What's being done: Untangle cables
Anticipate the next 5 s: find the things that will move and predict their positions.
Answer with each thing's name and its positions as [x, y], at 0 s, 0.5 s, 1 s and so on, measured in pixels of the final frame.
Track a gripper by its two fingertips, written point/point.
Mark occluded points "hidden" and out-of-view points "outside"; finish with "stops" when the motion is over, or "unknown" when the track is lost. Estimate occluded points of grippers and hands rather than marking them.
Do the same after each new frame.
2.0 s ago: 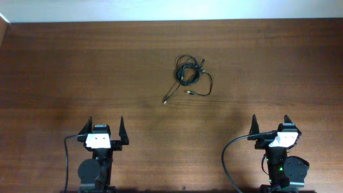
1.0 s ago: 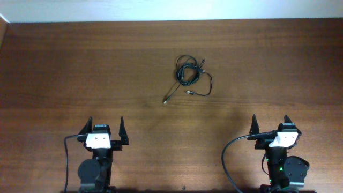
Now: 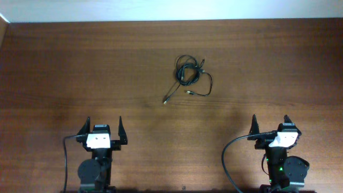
tangled black cable bundle: [190, 76] [190, 76] [190, 76] [190, 76] [190, 75] [181, 78] [165, 88] [161, 100] [156, 112] [152, 116] [151, 109]
robot's left gripper: [90, 118]/[119, 117] [93, 114]/[124, 118] [117, 86]/[142, 96] [146, 79]/[168, 82] [170, 51]/[194, 51] [177, 70]/[179, 70] [128, 102]/[130, 100] [133, 122]/[148, 108] [112, 104]/[137, 90] [128, 130]/[140, 119] [138, 115]/[138, 115]

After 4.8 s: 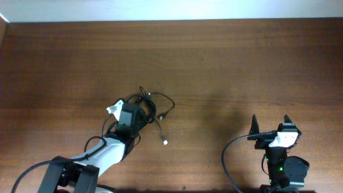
tangled black cable bundle: [149, 108] [155, 111] [159, 128] [162, 123] [166, 117] [166, 116] [165, 116] [166, 116] [169, 113] [174, 114] [170, 110]
robot's left gripper: [137, 116]/[138, 116] [144, 114]/[144, 114] [147, 136]/[148, 134] [150, 122]/[151, 121] [154, 120]/[155, 119] [154, 120]/[155, 119] [154, 120]/[155, 119] [154, 120]/[155, 119] [159, 115]/[160, 115] [162, 111]/[163, 111] [169, 106]/[170, 106]
robot's right gripper: [255, 115]/[284, 116] [255, 115]/[284, 116] [255, 115]/[284, 116] [255, 115]/[284, 116] [255, 115]/[284, 116] [254, 115]/[284, 116] [225, 134]/[235, 126] [229, 124]/[236, 135] [223, 126]/[229, 143] [186, 120]/[193, 124] [181, 117]/[181, 117]

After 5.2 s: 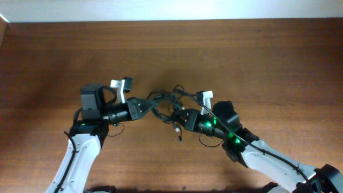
tangled black cable bundle: [166, 107] [160, 106] [154, 105] [157, 112] [163, 116] [166, 116] [167, 115] [165, 119] [163, 124] [162, 124] [171, 123]
robot's left gripper: [153, 102]/[154, 102] [164, 111]/[164, 111] [151, 99]/[151, 99] [147, 112]/[147, 112] [160, 119]/[160, 119] [171, 126]/[171, 126] [172, 126]/[172, 126] [159, 123]/[159, 123] [144, 116]/[160, 103] [143, 136]/[154, 129] [165, 131]/[165, 131]
robot's right gripper: [176, 116]/[176, 116] [176, 122]/[176, 122] [206, 112]/[208, 113] [175, 129]/[180, 134] [174, 125]/[177, 131] [179, 119]/[180, 126] [178, 111]/[179, 121] [187, 123]/[196, 129] [190, 129]/[201, 135] [191, 132]/[206, 139] [176, 137]/[188, 139]

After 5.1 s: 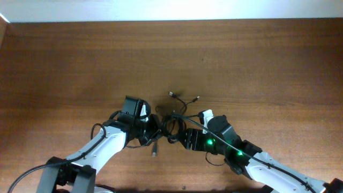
tangled black cable bundle: [173, 123] [174, 127] [187, 124] [193, 121] [194, 119] [183, 107] [169, 92] [177, 106] [184, 118] [187, 113] [189, 104]
robot's left gripper: [166, 132]/[166, 132] [167, 135]/[167, 135] [165, 124]/[183, 122] [185, 139]/[194, 131] [189, 119]/[190, 119] [167, 90]/[167, 90] [160, 90]/[160, 90] [164, 91]/[164, 90] [174, 116]/[174, 115] [178, 103]/[178, 103] [173, 102]/[173, 102]
robot's right gripper: [177, 135]/[188, 137] [183, 129]/[183, 129] [205, 128]/[206, 128] [207, 128]/[208, 128] [210, 133]/[210, 133] [211, 129]/[211, 129] [228, 135]/[228, 135] [243, 138]/[246, 143] [228, 148]/[230, 151] [212, 139]/[215, 143] [183, 120]/[187, 128]

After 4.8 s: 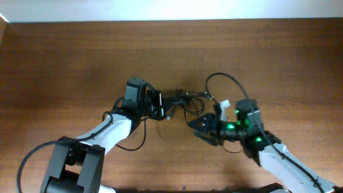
tangled black cable bundle: [189, 102] [190, 107] [182, 111] [174, 115] [168, 117] [170, 120] [174, 118] [180, 113] [174, 104] [170, 99] [173, 98]
robot's left gripper: [174, 101]/[174, 100] [176, 106]/[176, 106] [166, 93]/[166, 93] [158, 110]/[158, 110] [143, 83]/[143, 73] [154, 130]/[160, 121] [172, 108]/[172, 87] [161, 88]/[177, 95] [158, 109]/[158, 109] [142, 105]/[164, 100] [146, 109]/[158, 104]
robot's right gripper: [188, 124]/[193, 132] [193, 114]/[195, 122] [205, 117]/[205, 117] [195, 121]/[201, 124] [199, 130]/[206, 135] [204, 133]/[213, 139] [206, 140]/[215, 146] [206, 141]/[216, 148] [206, 141]/[217, 148] [205, 141]/[219, 148] [207, 139]/[221, 147]

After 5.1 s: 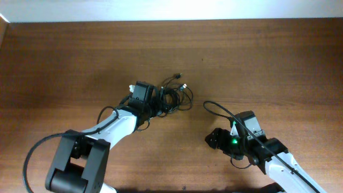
tangled black cable bundle: [174, 97] [174, 96] [162, 100] [160, 109] [158, 117] [164, 114] [170, 111] [178, 111] [178, 104] [173, 112] [163, 125]
robot's left gripper: [150, 109]/[159, 105] [157, 104]/[157, 104] [153, 98]/[153, 98] [116, 123]/[135, 107] [132, 126]/[140, 119] [141, 120]/[148, 114] [157, 121]/[157, 121] [173, 121]/[173, 121] [174, 115]/[174, 115] [168, 109]/[168, 109] [139, 132]/[146, 122]
robot's right gripper: [206, 139]/[221, 147] [205, 140]/[220, 147] [196, 138]/[207, 148] [197, 137]/[208, 147] [198, 136]/[209, 147] [199, 136]/[211, 147] [199, 140]/[211, 151] [186, 122]/[196, 128] [198, 116]/[198, 116] [191, 116]/[198, 118] [202, 121]/[216, 127]

